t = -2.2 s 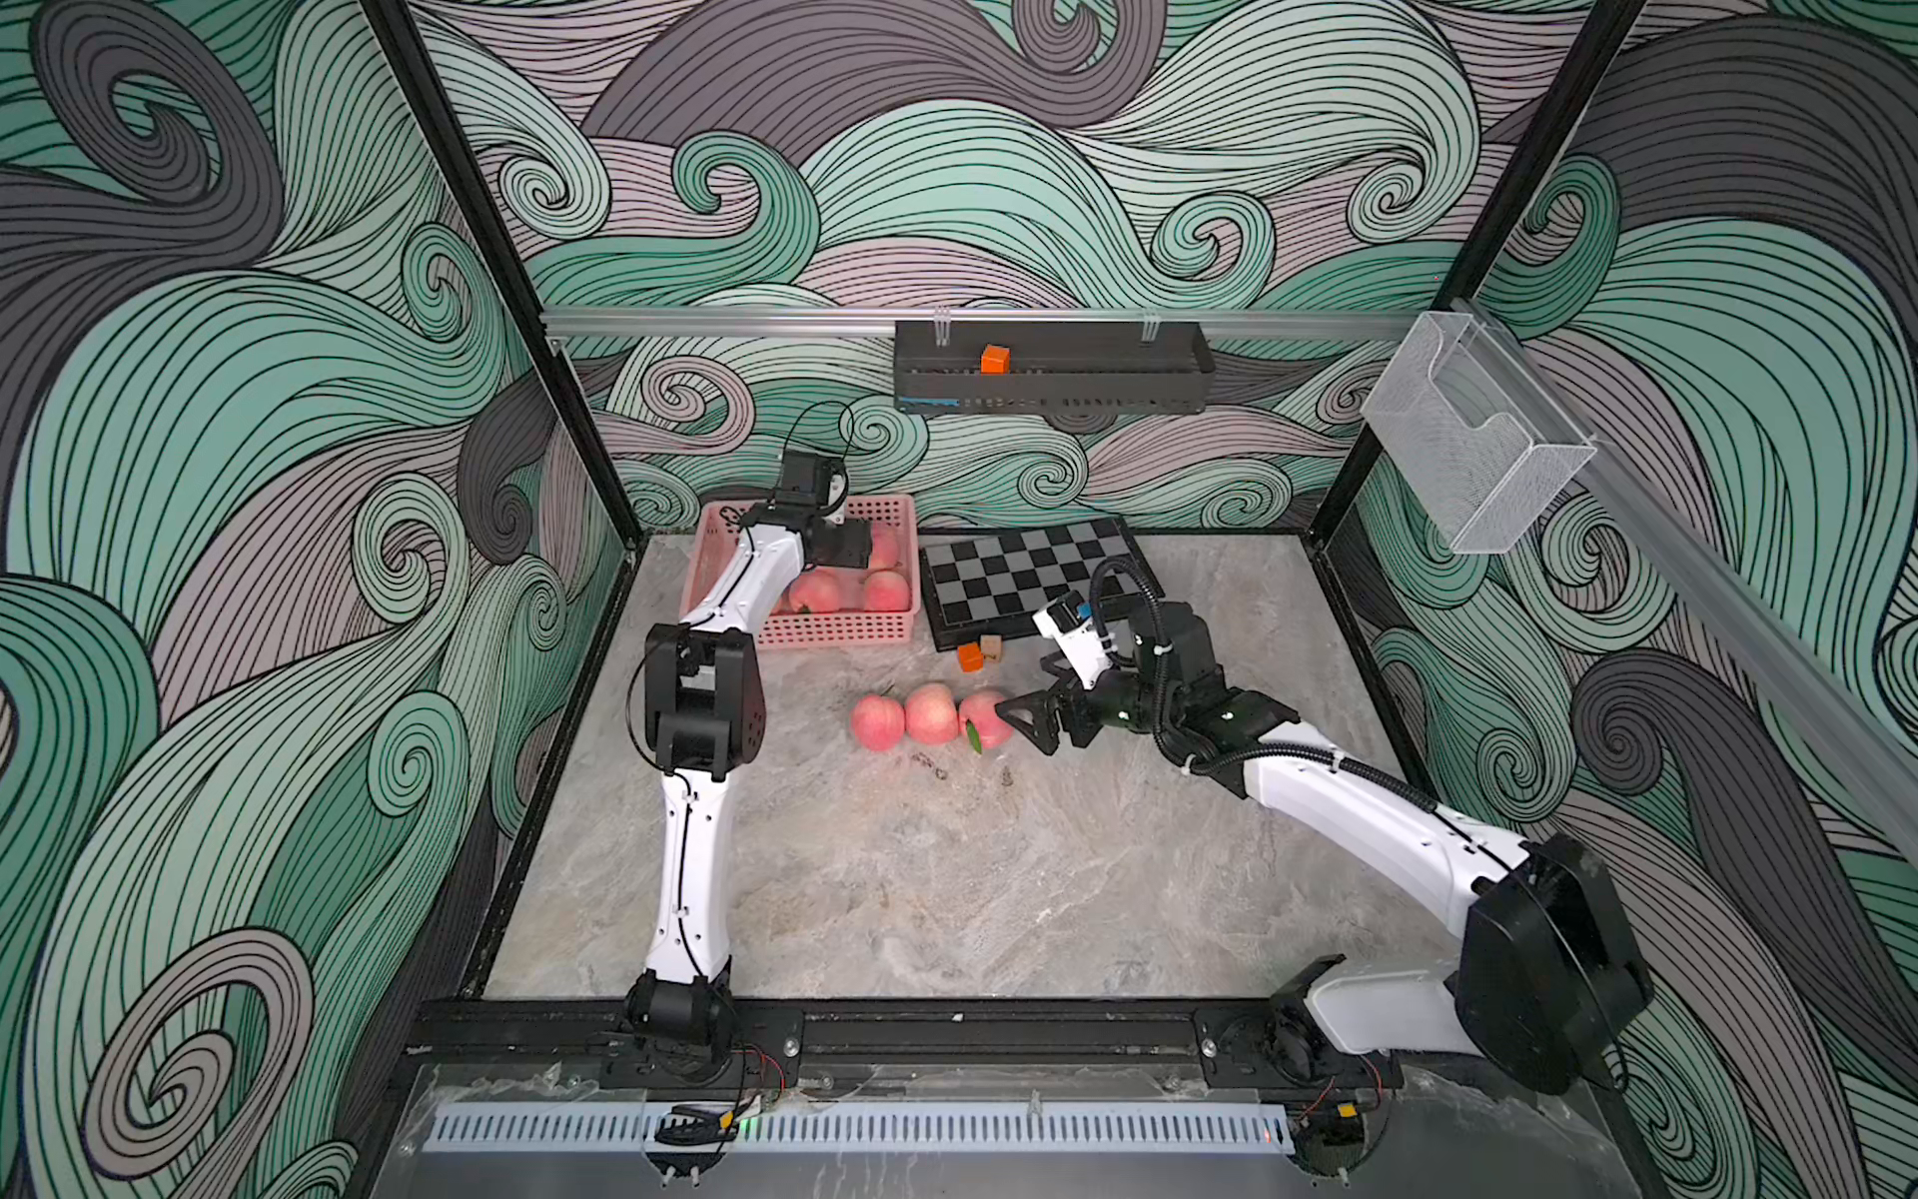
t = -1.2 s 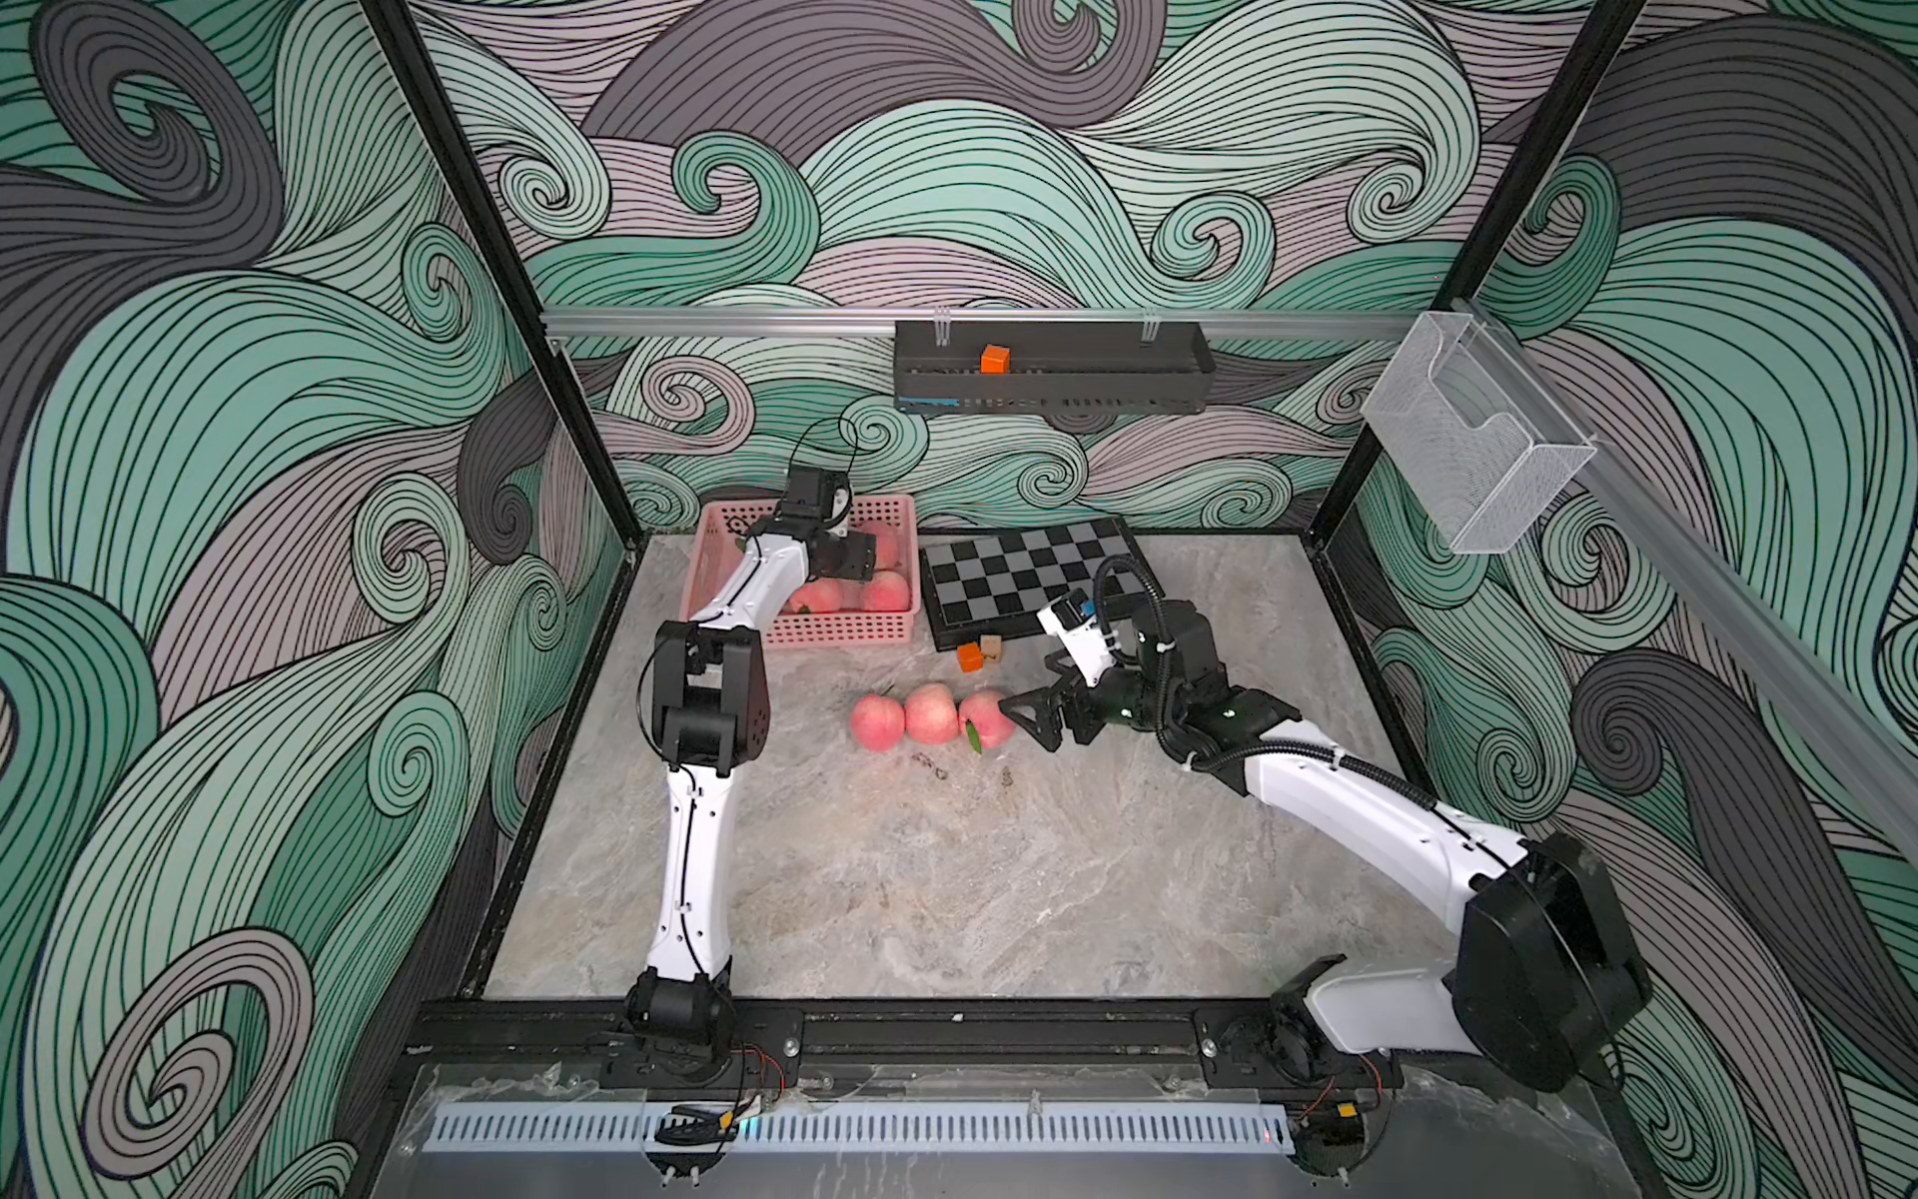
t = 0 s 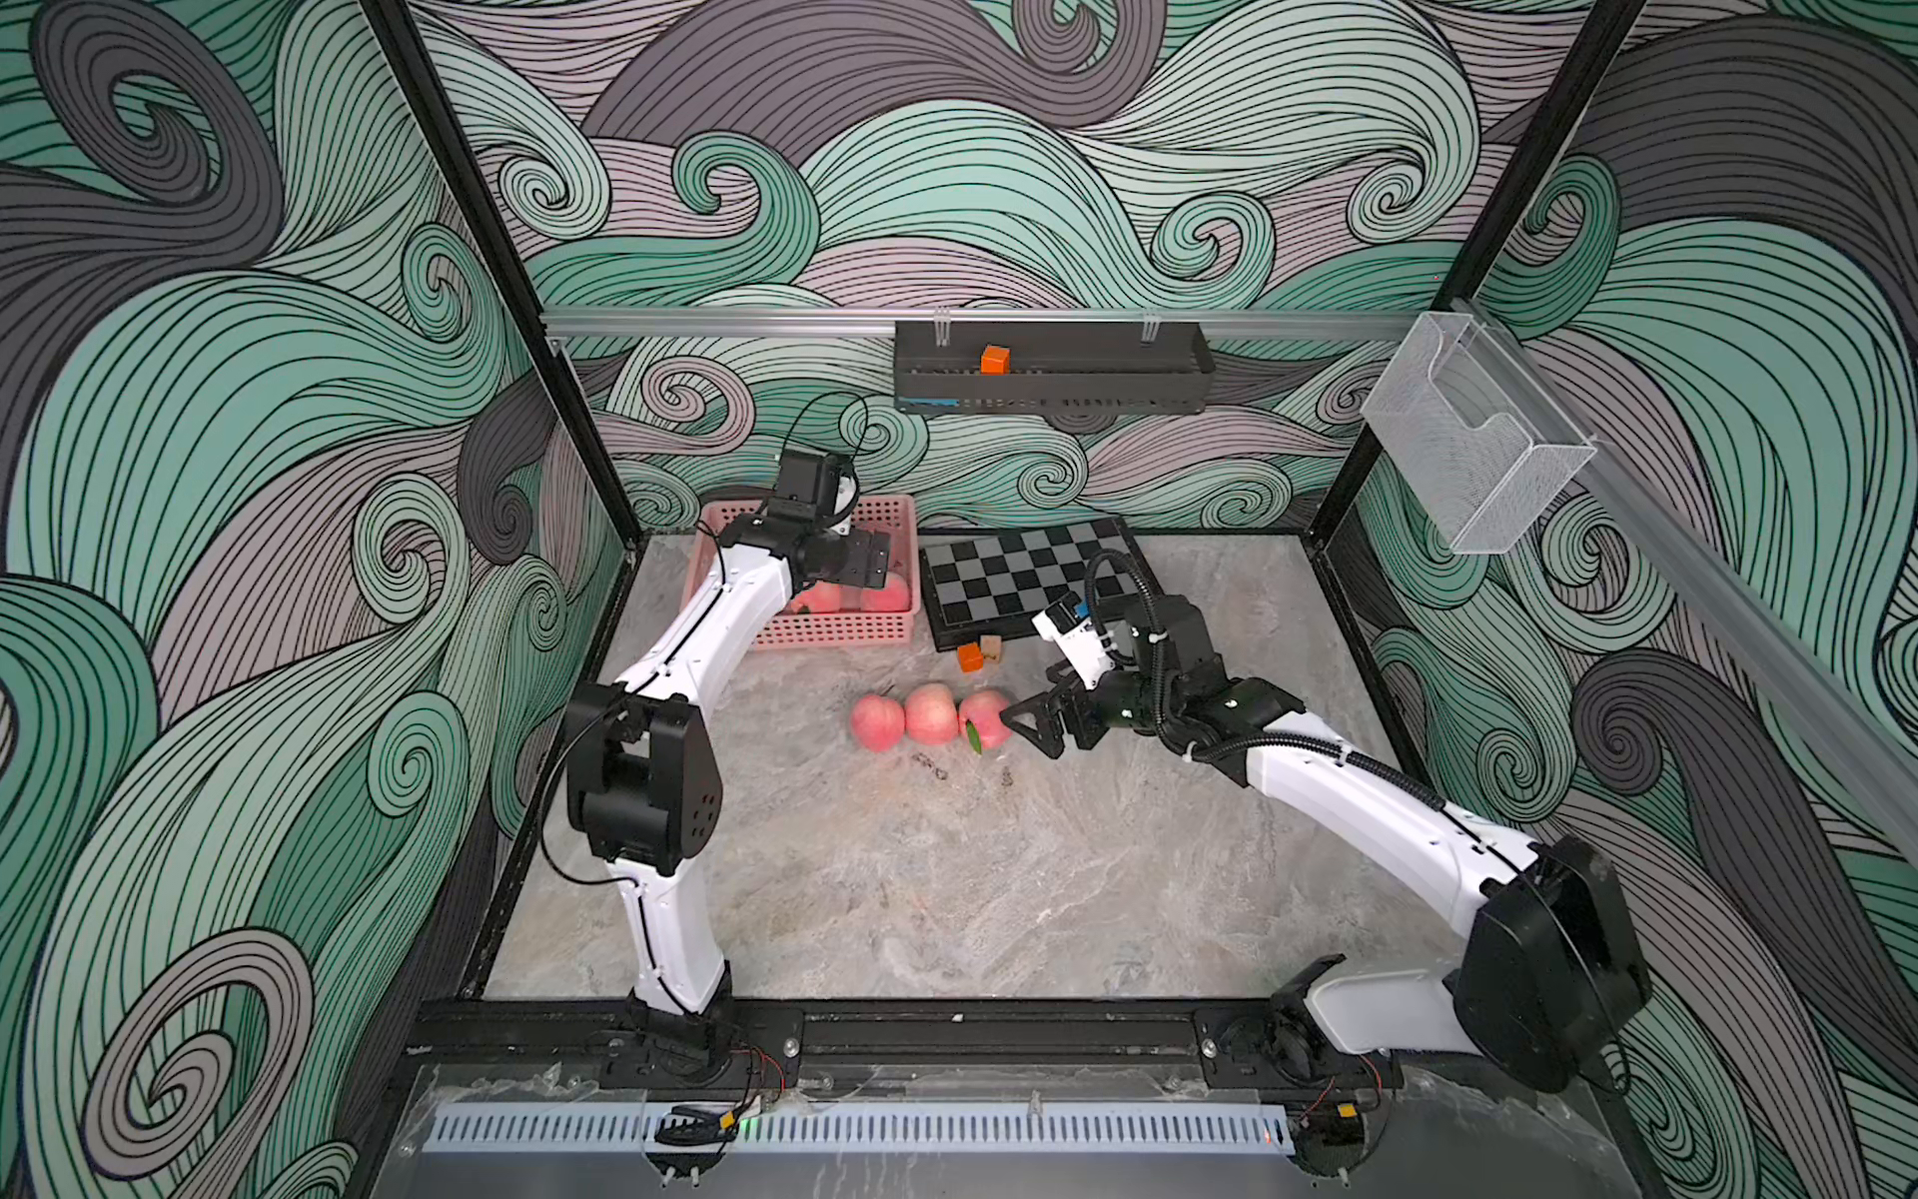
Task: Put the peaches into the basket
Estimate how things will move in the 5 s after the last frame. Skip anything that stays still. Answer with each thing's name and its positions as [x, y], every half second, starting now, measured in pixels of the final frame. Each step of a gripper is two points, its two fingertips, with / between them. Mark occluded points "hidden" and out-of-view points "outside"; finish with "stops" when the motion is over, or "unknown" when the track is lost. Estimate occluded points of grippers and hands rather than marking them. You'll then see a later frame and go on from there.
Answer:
robot's left gripper: [814, 552]/[882, 560] [816, 680]/[886, 679] [862, 737]/[924, 732] [879, 752]/[936, 745] [893, 747]/[946, 738] [894, 744]/[947, 734] [895, 744]/[947, 733] [904, 743]/[957, 730] [927, 733]/[978, 721] [945, 731]/[990, 722] [953, 732]/[992, 723]
robot's right gripper: [1001, 717]/[1046, 677] [991, 734]/[1035, 696] [978, 740]/[1023, 706] [963, 729]/[1006, 699] [963, 735]/[1004, 707] [967, 732]/[1001, 709] [973, 732]/[1005, 709] [970, 743]/[1001, 708] [956, 746]/[986, 699] stops

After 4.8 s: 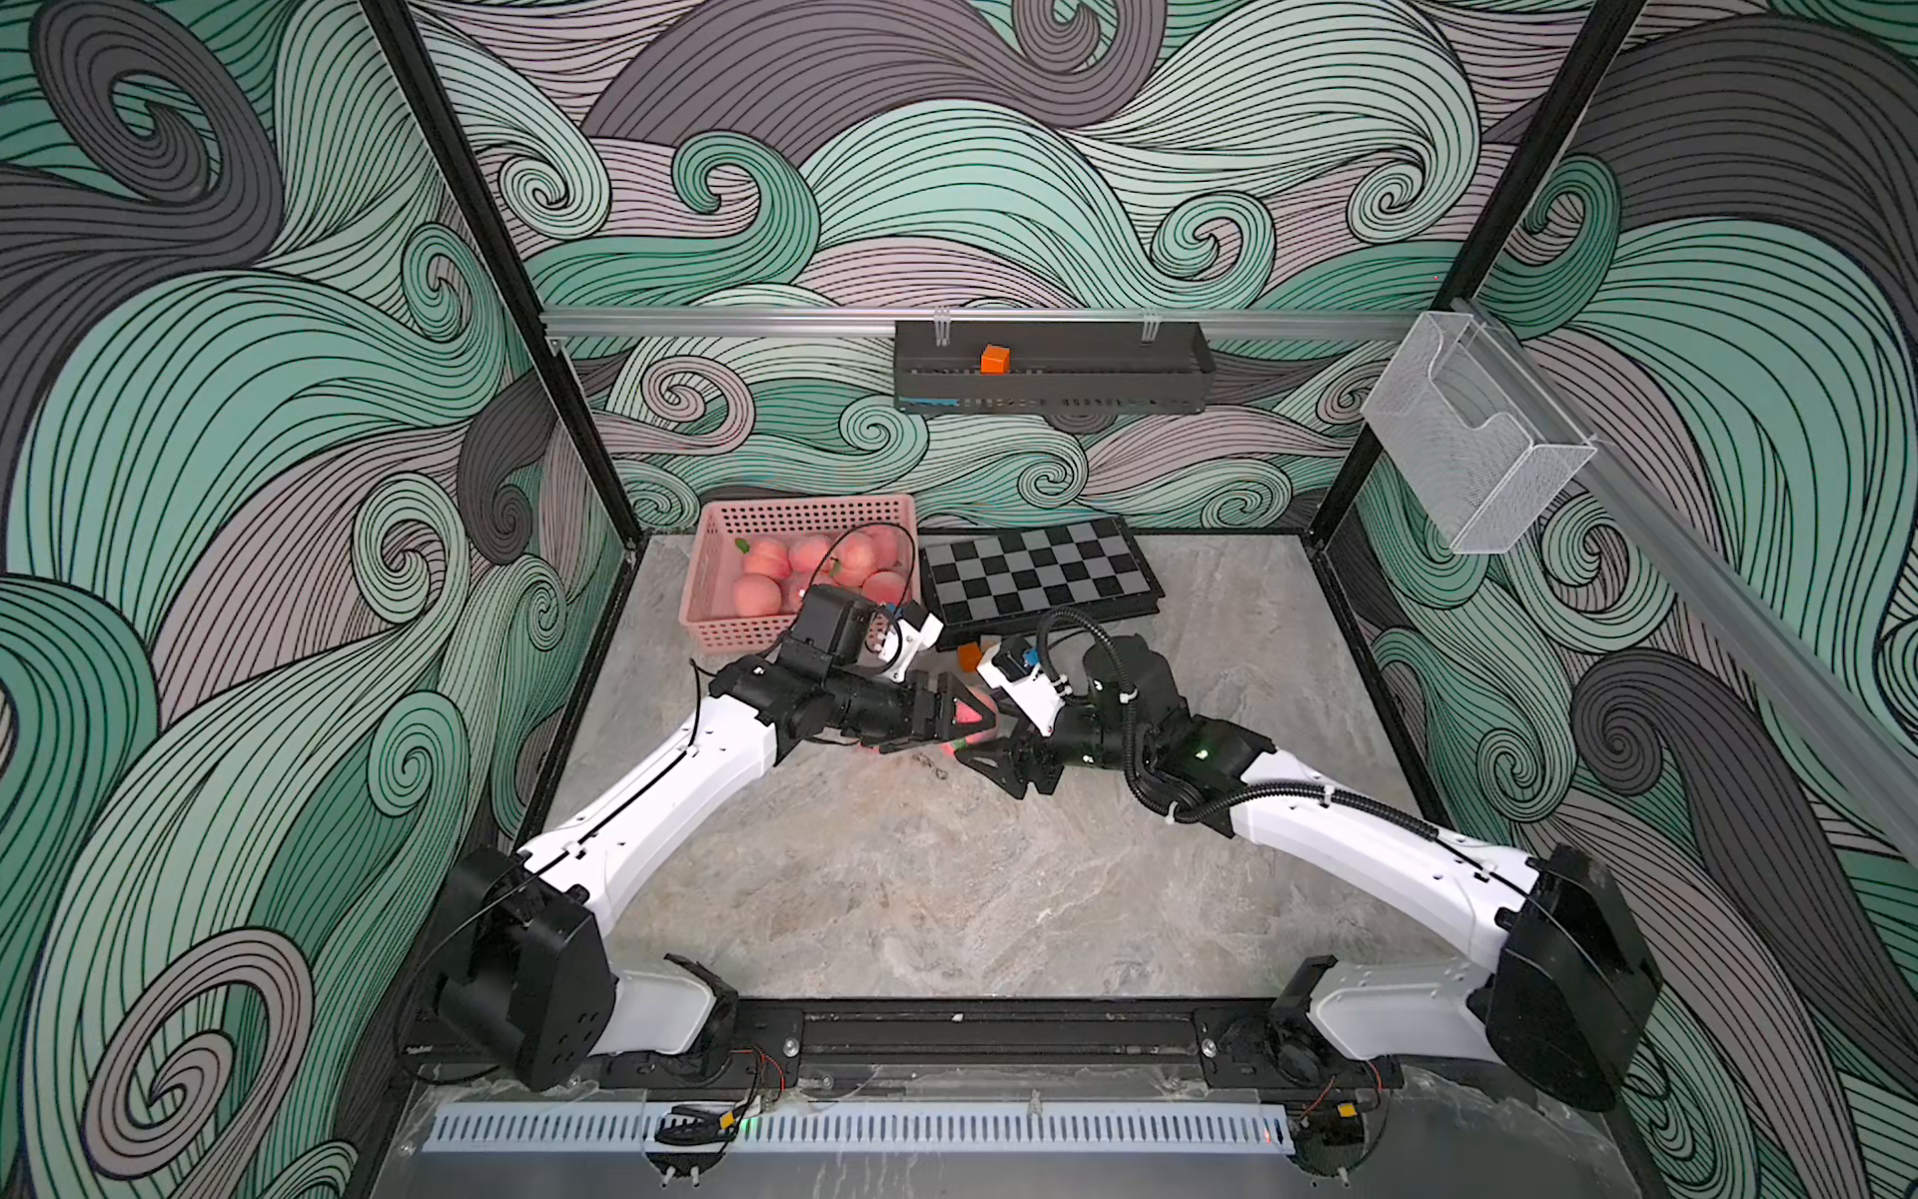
pink peach with green leaf: [971, 713] [968, 710] [931, 649] [861, 568] [820, 548] [799, 540] [791, 541] [788, 550] [788, 556] stops
robot's left gripper: [950, 733]/[993, 723] [955, 723]/[994, 715] [911, 666]/[954, 656] [838, 579]/[885, 568] [793, 543]/[841, 534] [778, 545]/[825, 538] [760, 546]/[807, 539] [758, 557]/[804, 551] [758, 567]/[807, 561] [755, 570]/[811, 563] [740, 564]/[802, 552]
robot's right gripper: [957, 755]/[986, 706] [955, 757]/[990, 698] [952, 712]/[996, 653] [952, 701]/[997, 646] [956, 692]/[1001, 643] [957, 692]/[1001, 644] [953, 695]/[996, 650] [945, 691]/[987, 647] [943, 692]/[985, 648] [942, 694]/[984, 649] [932, 714]/[974, 666]

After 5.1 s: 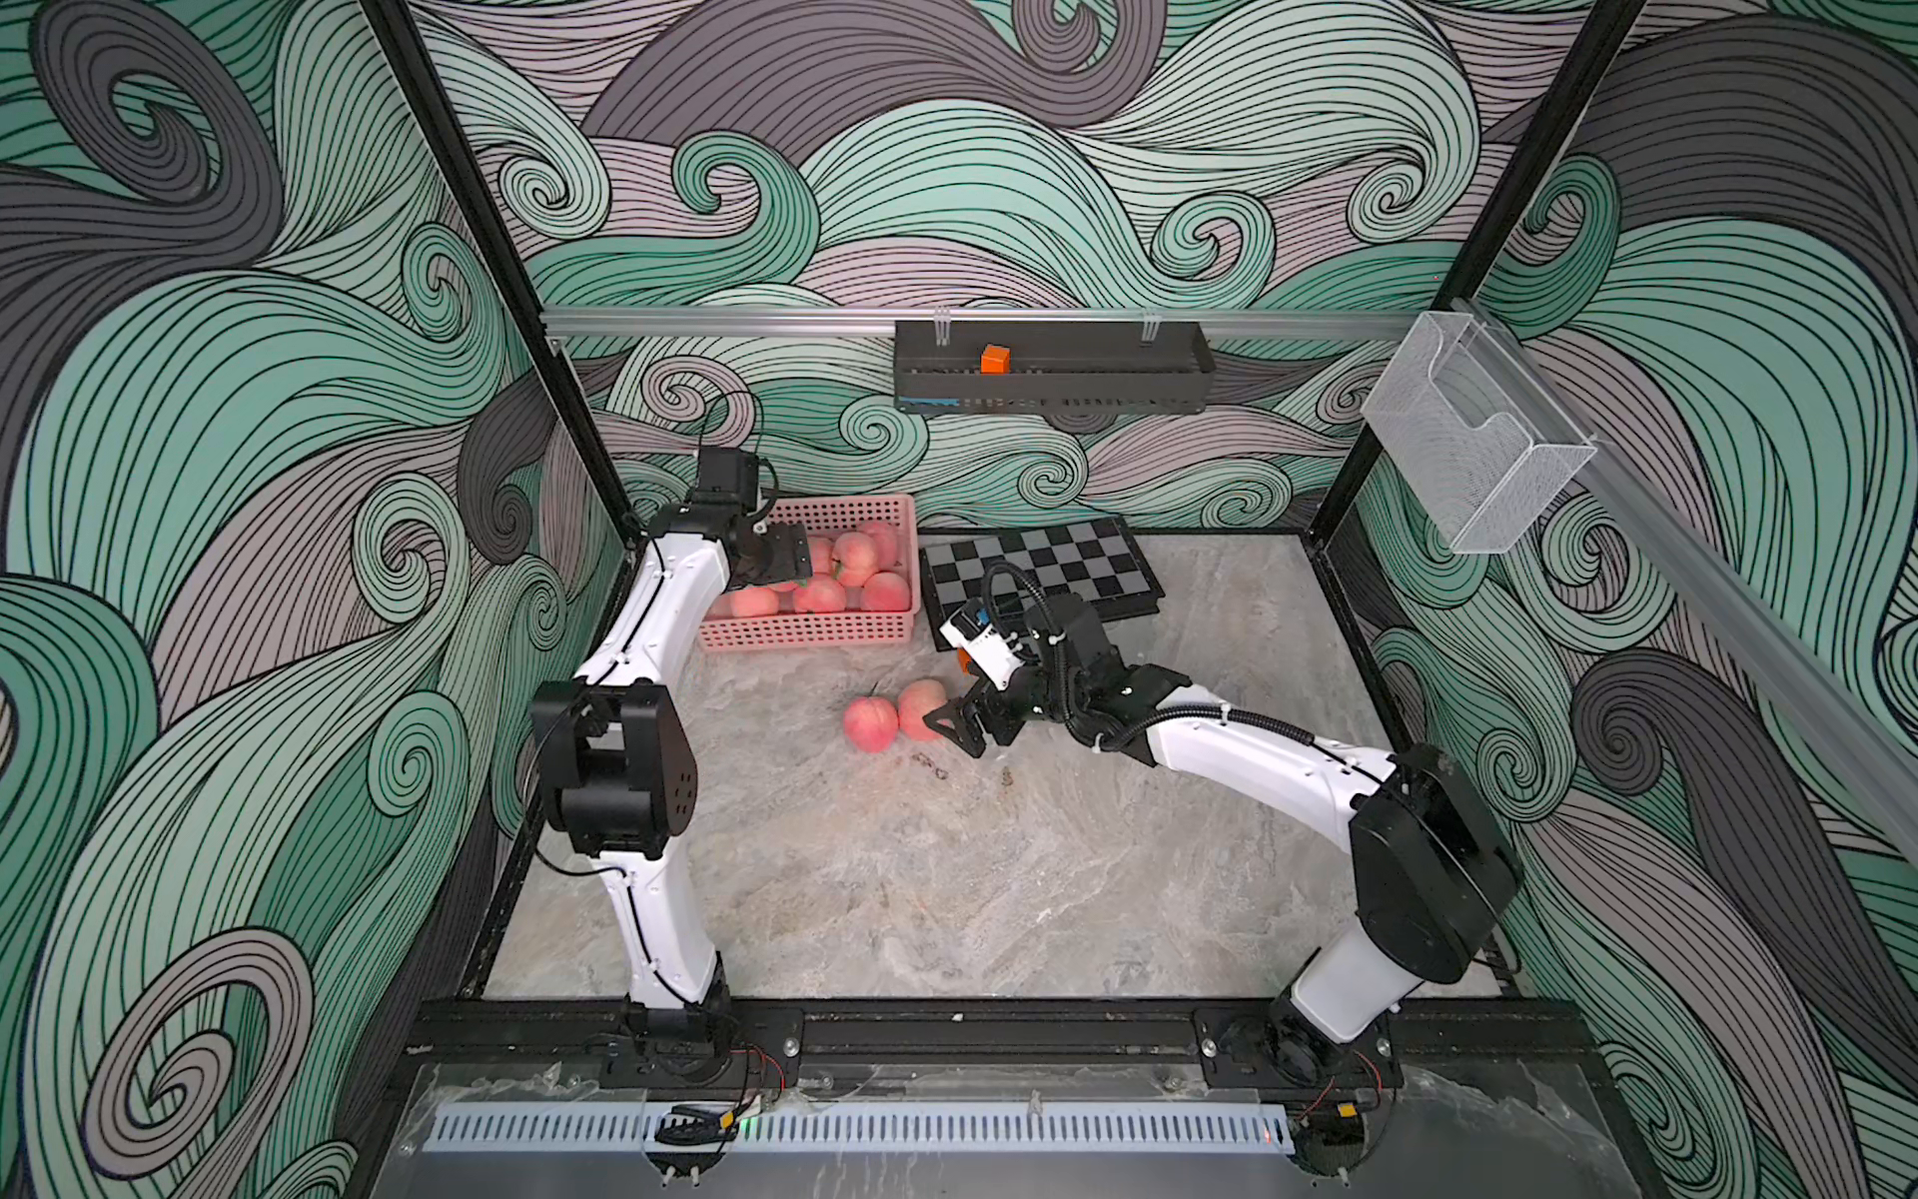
robot's left gripper: [743, 574]/[806, 562] [804, 678]/[872, 667] [815, 727]/[880, 712] [830, 725]/[892, 707] [842, 723]/[901, 702] [845, 724]/[902, 703] [846, 723]/[902, 702] [845, 727]/[902, 706] [860, 723]/[916, 697] [890, 722]/[942, 700] [908, 738]/[954, 720]
robot's right gripper: [926, 721]/[968, 670] [924, 730]/[967, 677] [911, 713]/[953, 666] [909, 722]/[948, 679] [914, 730]/[951, 689] [909, 734]/[944, 694] stops

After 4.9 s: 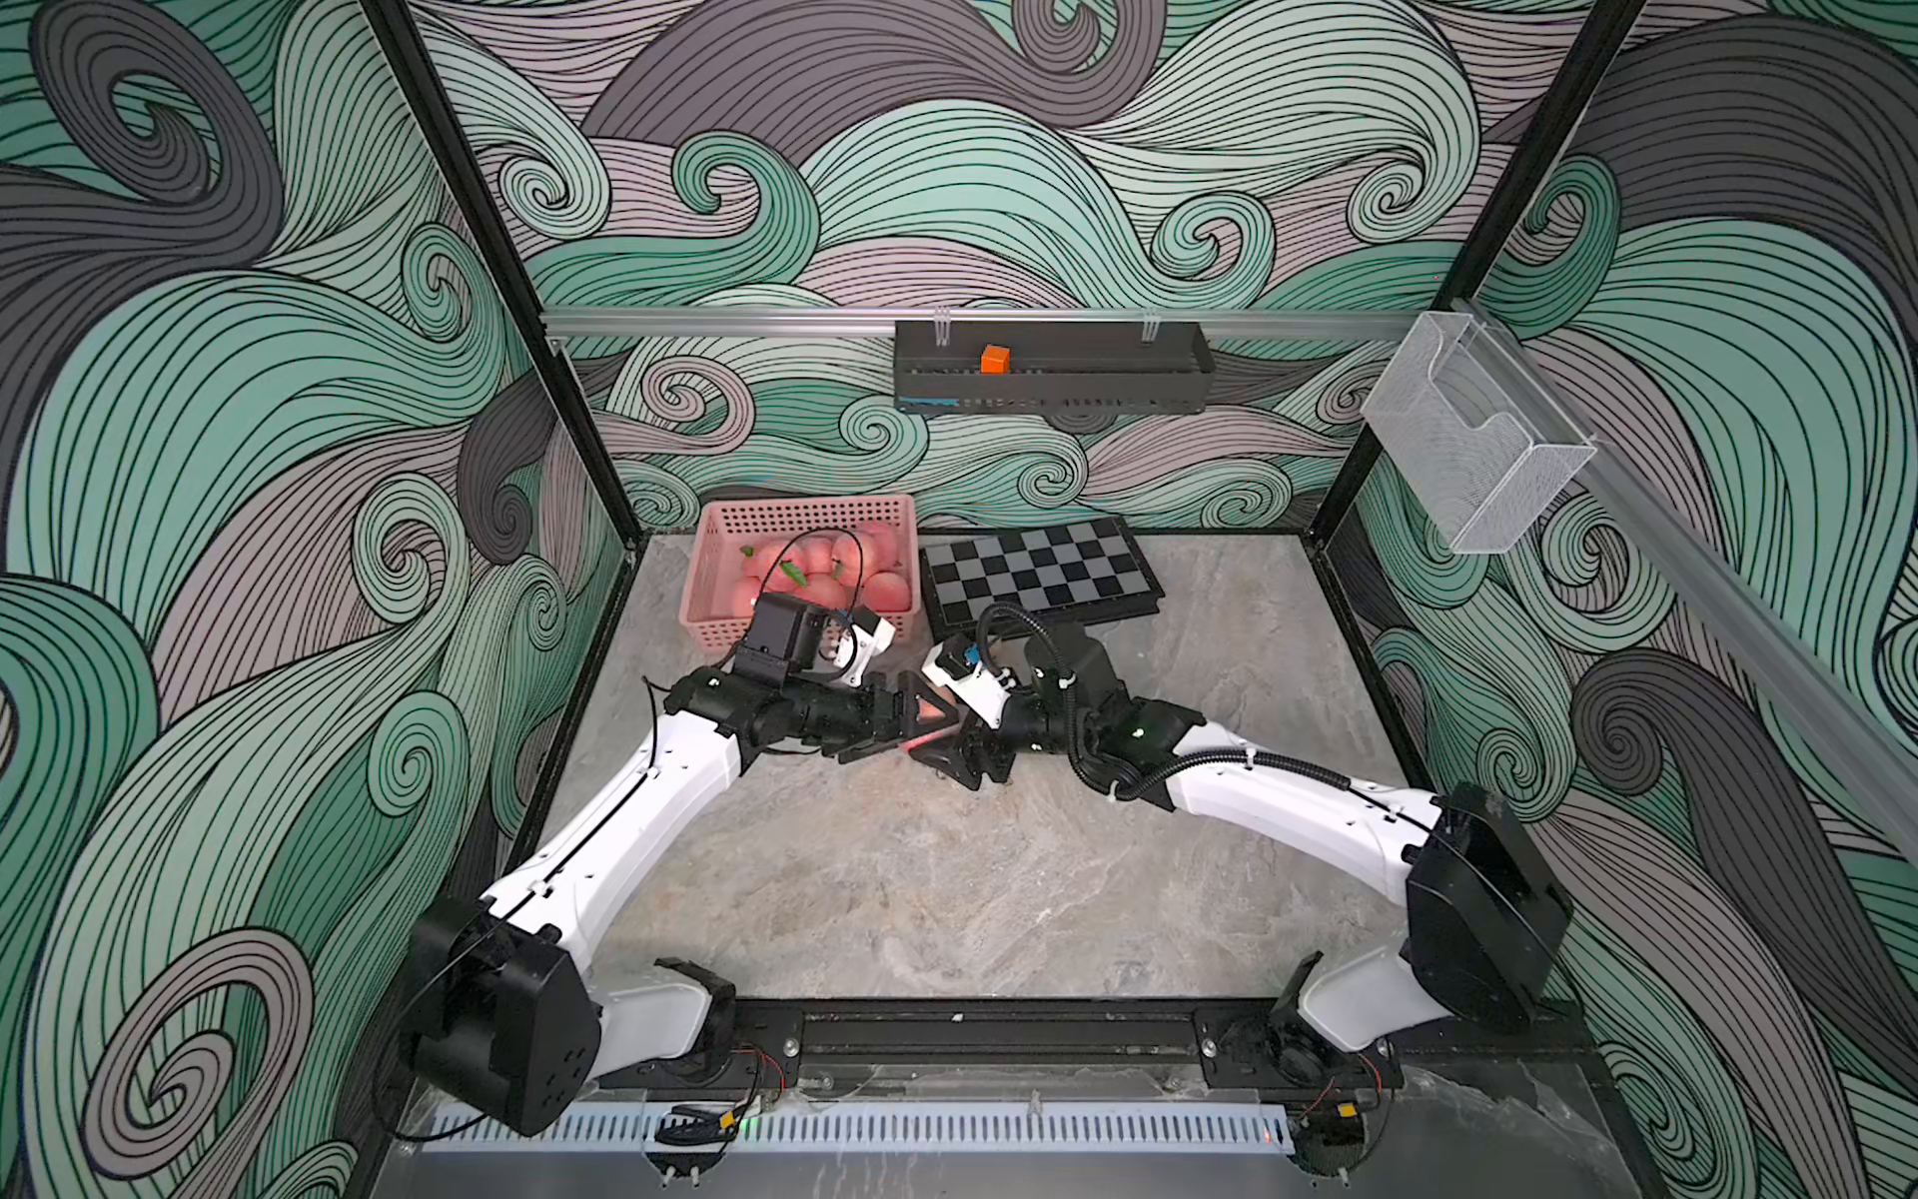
orange-pink peach: [932, 713] [932, 713] [929, 704] [857, 620] [782, 561] [765, 545] [749, 530] [738, 528] stops
robot's left gripper: [907, 737]/[955, 719] [912, 739]/[951, 723] [907, 711]/[950, 697] [831, 630]/[878, 612] [751, 575]/[802, 560] [712, 545]/[762, 531] [715, 541]/[761, 527] [708, 533]/[752, 518] [709, 535]/[752, 519] [709, 542]/[768, 521] [690, 542]/[755, 519]
robot's right gripper: [912, 753]/[937, 698] [913, 753]/[939, 698] [917, 747]/[954, 682] [924, 717]/[964, 655] [926, 712]/[965, 652] [932, 709]/[970, 649] [935, 714]/[972, 655] stops

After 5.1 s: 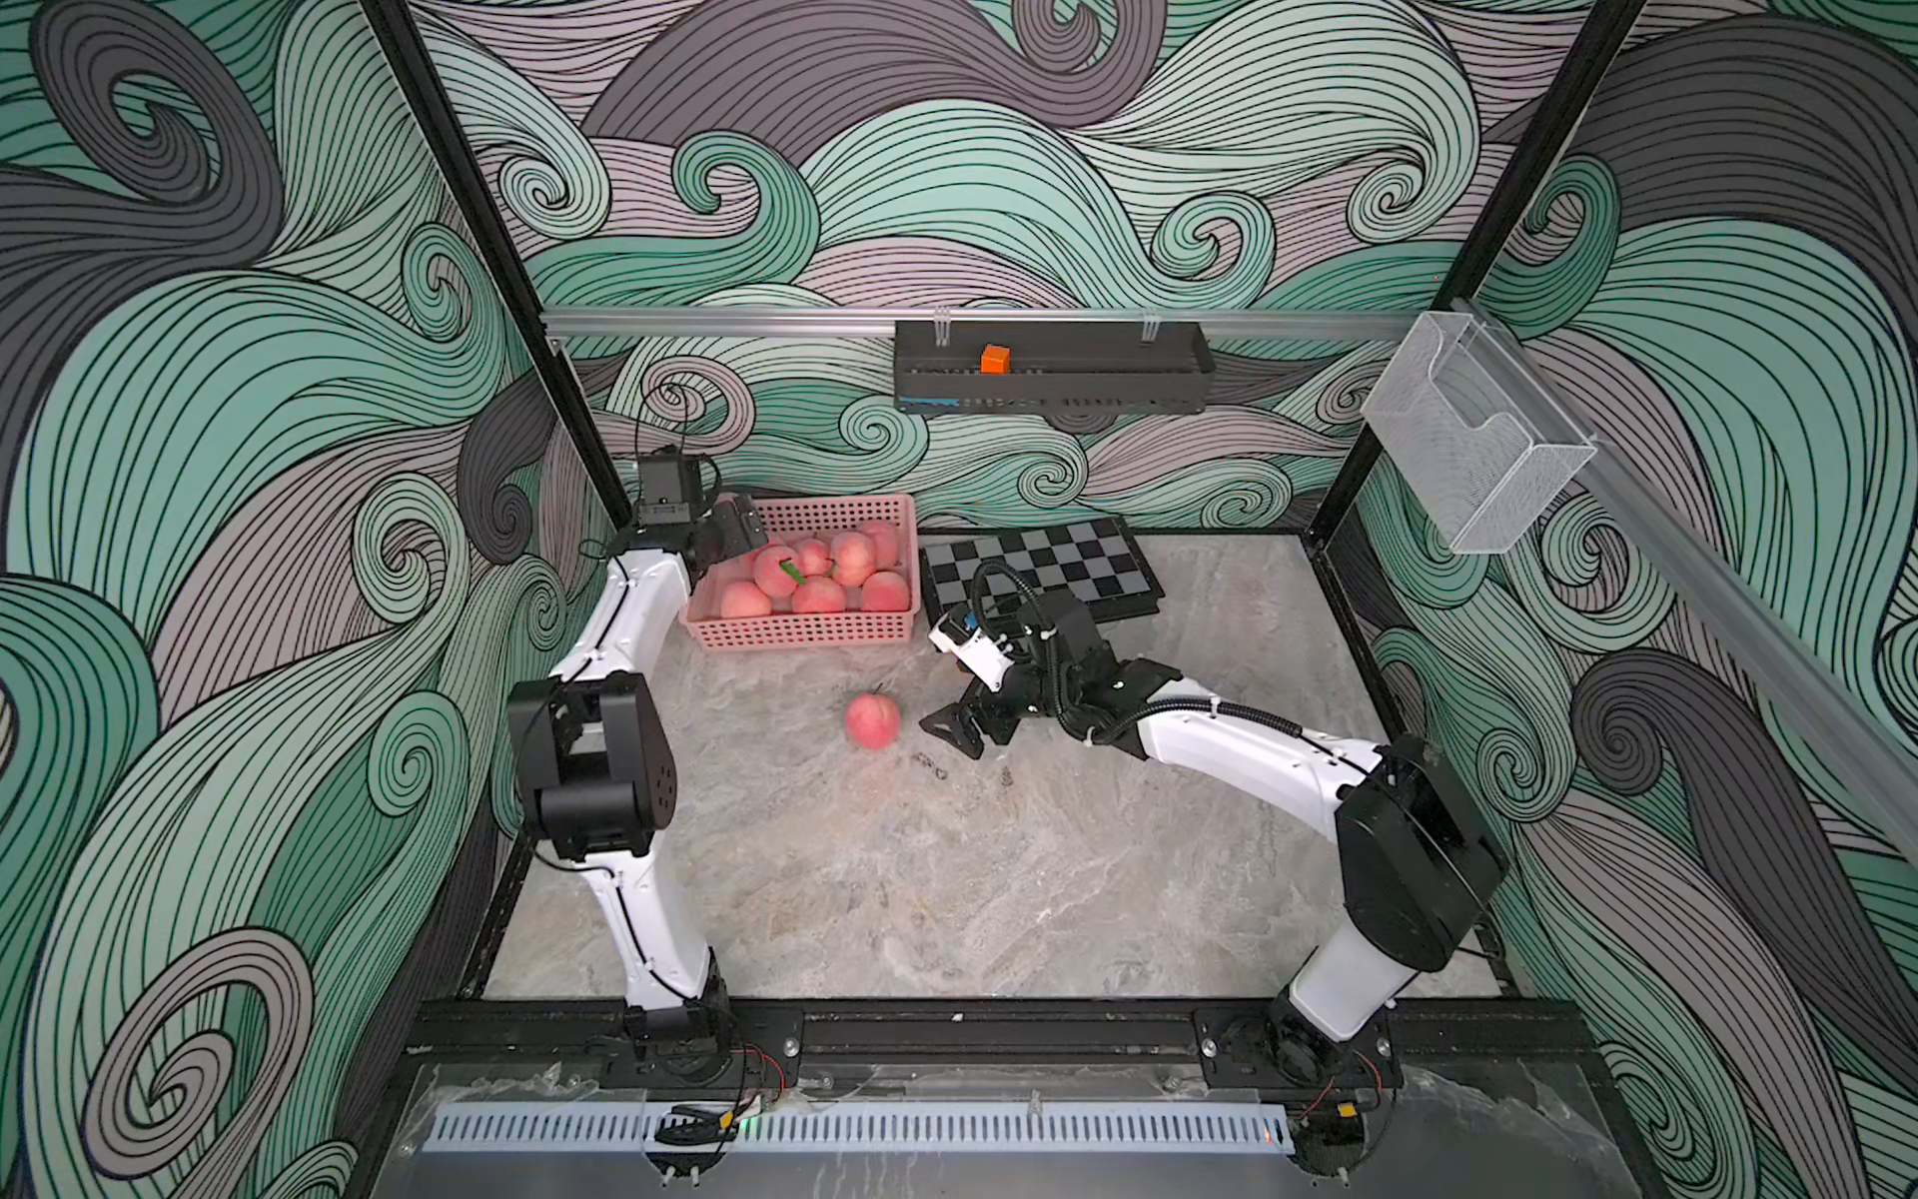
robot's left gripper: [685, 546]/[752, 521] [710, 633]/[777, 599] [761, 734]/[821, 695] [770, 734]/[828, 694] [770, 734]/[828, 694] [769, 724]/[826, 684] [769, 725]/[825, 684] [769, 724]/[823, 683] [779, 723]/[831, 681] [831, 712]/[882, 676] [864, 722]/[913, 691]
robot's right gripper: [923, 724]/[959, 667] [889, 724]/[927, 671] [870, 732]/[908, 686] [851, 730]/[889, 689] [846, 727]/[885, 687] [849, 735]/[888, 698] [855, 737]/[887, 707] [857, 736]/[887, 709] [866, 722]/[895, 692] [886, 744]/[911, 703] [878, 734]/[902, 690]

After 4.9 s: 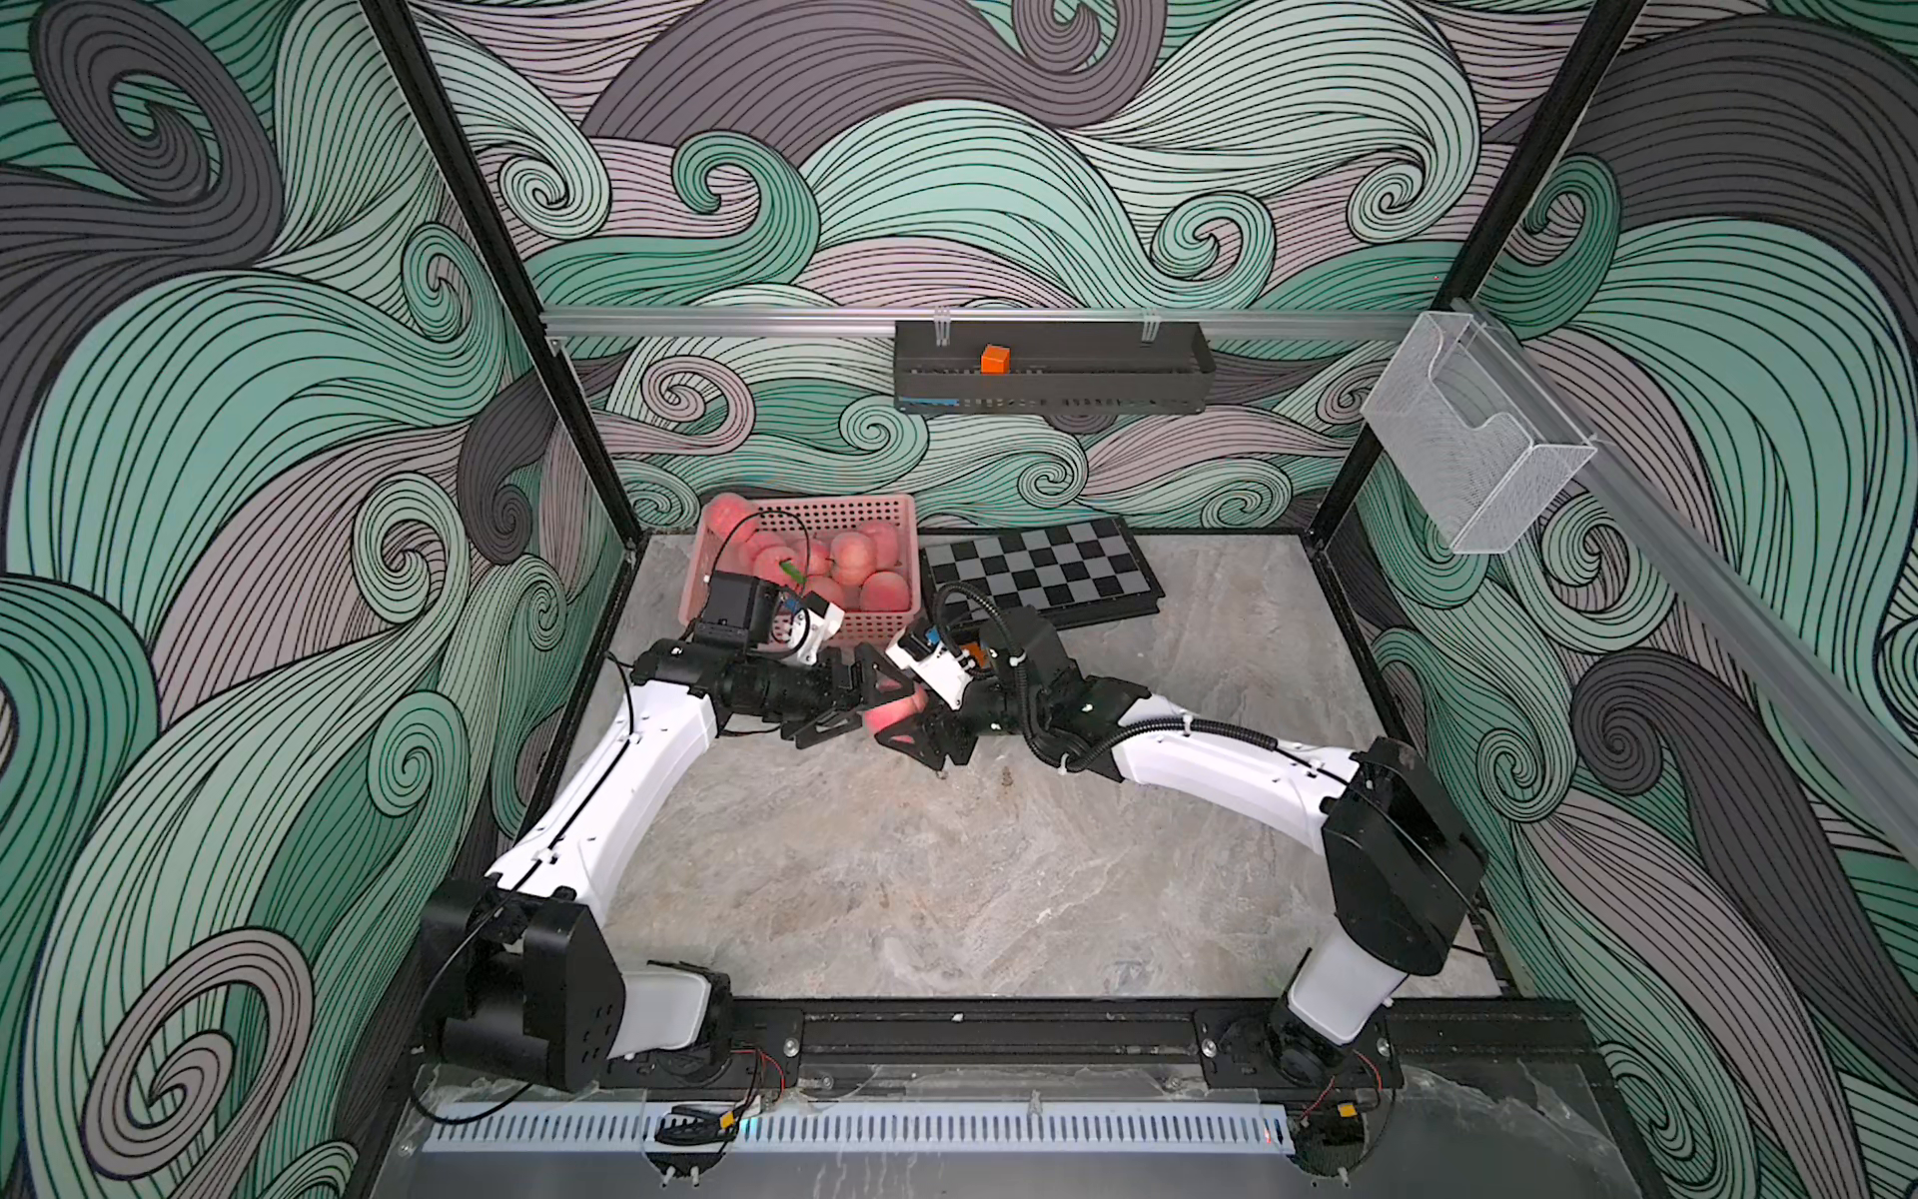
reddish-pink peach: [896, 710] [896, 707] [893, 705] [854, 647] [770, 597] [725, 549] [725, 551] [728, 555] [731, 560] [726, 568] [722, 573]
robot's left gripper: [861, 721]/[911, 690] [878, 720]/[919, 693] [880, 716]/[917, 693] [832, 659]/[874, 636] [751, 612]/[795, 588] [696, 563]/[741, 540] [692, 562]/[737, 544] [697, 563]/[741, 546] [695, 570]/[749, 550] [676, 554]/[740, 530] [656, 658]/[730, 621]
robot's right gripper: [878, 737]/[903, 692] [877, 731]/[901, 687] [878, 734]/[910, 679] [905, 714]/[942, 657] [929, 705]/[970, 652] [949, 692]/[991, 642] [961, 696]/[1003, 647] [961, 696]/[1003, 647] [967, 690]/[1010, 642] [991, 673]/[1040, 624] [1080, 676]/[1143, 646]

